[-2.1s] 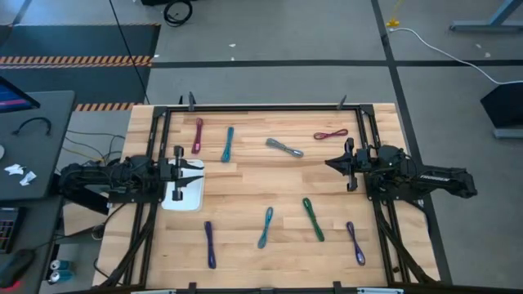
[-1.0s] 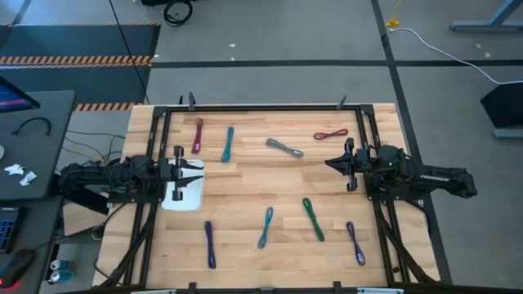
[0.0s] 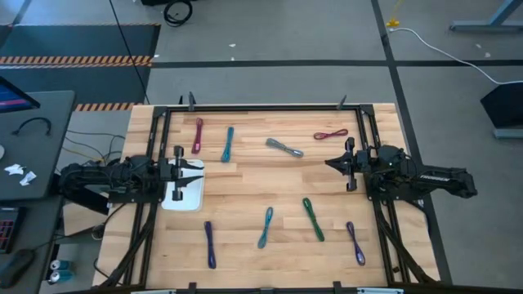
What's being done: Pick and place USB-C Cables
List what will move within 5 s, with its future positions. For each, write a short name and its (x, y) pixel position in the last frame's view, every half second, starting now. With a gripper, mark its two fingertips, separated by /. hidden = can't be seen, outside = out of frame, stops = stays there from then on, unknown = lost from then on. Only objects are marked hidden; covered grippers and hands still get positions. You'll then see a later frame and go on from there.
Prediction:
teal coiled cable: (228, 145) (228, 145) (228, 145) (228, 145) (228, 145) (228, 145) (228, 145) (226, 141) (232, 137) (193, 170) (180, 197)
robot's left gripper: (204, 169)/(203, 176) (177, 166)/(173, 173) (213, 137)/(215, 143) (224, 120)/(231, 125) (222, 129)/(234, 136) (225, 134)/(236, 139) (231, 135)/(235, 137) (235, 133)/(236, 133) (241, 127)/(241, 128) (199, 156)/(200, 157) (186, 182)/(187, 182)

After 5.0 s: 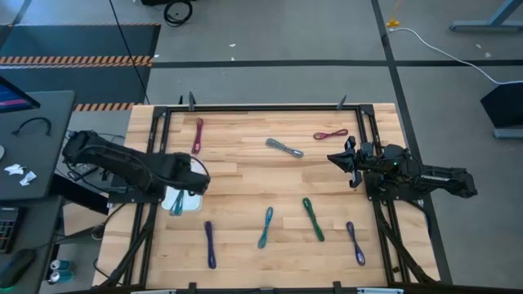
robot's left gripper: (186, 182)/(187, 182) (185, 183)/(186, 183) (183, 177)/(185, 177) (182, 174)/(185, 174) (176, 177)/(184, 179) (202, 153)/(208, 156) (202, 106)/(210, 109) (191, 112)/(203, 115) (191, 127)/(202, 129) (196, 130)/(202, 132) (200, 131)/(202, 132)

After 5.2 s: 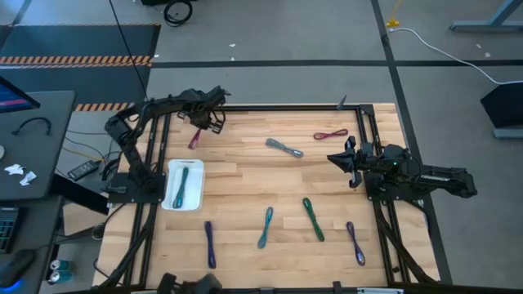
maroon coiled cable: (198, 132) (208, 136) (200, 162) (185, 172) (187, 181) (190, 187) (193, 189) stops
robot's left gripper: (203, 125)/(204, 126) (216, 125)/(217, 126) (204, 159)/(205, 160) (184, 164)/(185, 164) (187, 173)/(189, 173) (193, 178)/(195, 178) (193, 180)/(197, 181) (192, 182)/(198, 183) (215, 162)/(218, 167) (245, 215)/(246, 224) (259, 245)/(260, 252)
robot's right gripper: (328, 158)/(328, 157) (327, 158)/(327, 157) (328, 158)/(327, 157) (329, 156)/(329, 156) (329, 157)/(328, 156) (329, 157)/(328, 156) (329, 157)/(328, 156) (329, 157)/(328, 156) (329, 160)/(329, 159) (337, 165)/(337, 164) (337, 166)/(337, 166)

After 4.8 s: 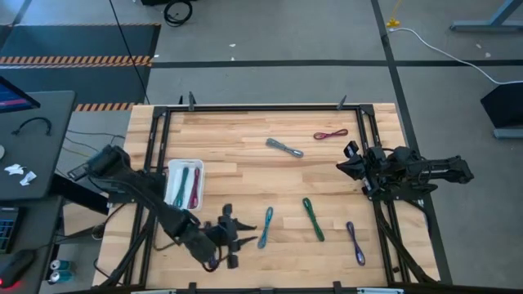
navy coiled cable: (210, 245) (210, 245) (210, 245) hidden (232, 231) (225, 184) (194, 176) (182, 185) (180, 188) (179, 188) (174, 187)
robot's left gripper: (257, 229)/(258, 237) (238, 254)/(241, 258) (207, 249)/(219, 252) (211, 243)/(218, 244) (229, 240)/(231, 241) (236, 180)/(237, 181) (191, 171)/(193, 172) (183, 182)/(184, 182) (178, 185)/(180, 186) (174, 187)/(181, 188) (183, 173)/(190, 175)

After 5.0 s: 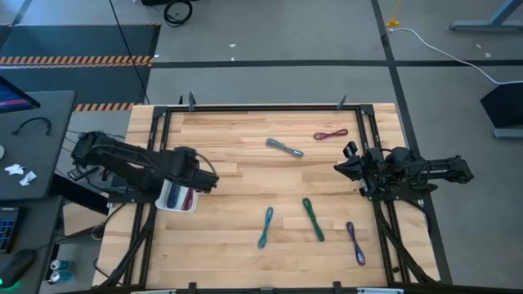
teal coiled cable: (266, 228) (266, 228) (266, 228) (266, 228) (266, 228) (257, 215) (245, 200) (233, 184) (190, 184) hidden hidden
robot's left gripper: (183, 173)/(190, 175) (263, 182)/(266, 186) (289, 213)/(291, 219) (273, 213)/(279, 224) (269, 218)/(275, 224) (269, 215)/(271, 216) (271, 198)/(272, 199) (237, 172)/(238, 173) (194, 169)/(196, 169) (184, 179)/(185, 179) (176, 182)/(185, 185)
robot's right gripper: (335, 168)/(334, 167) (334, 169)/(333, 169) (333, 170)/(333, 169) (332, 171)/(332, 170) (332, 171)/(332, 170) (328, 180)/(328, 180) (323, 184)/(323, 184) (320, 183)/(320, 183) stops

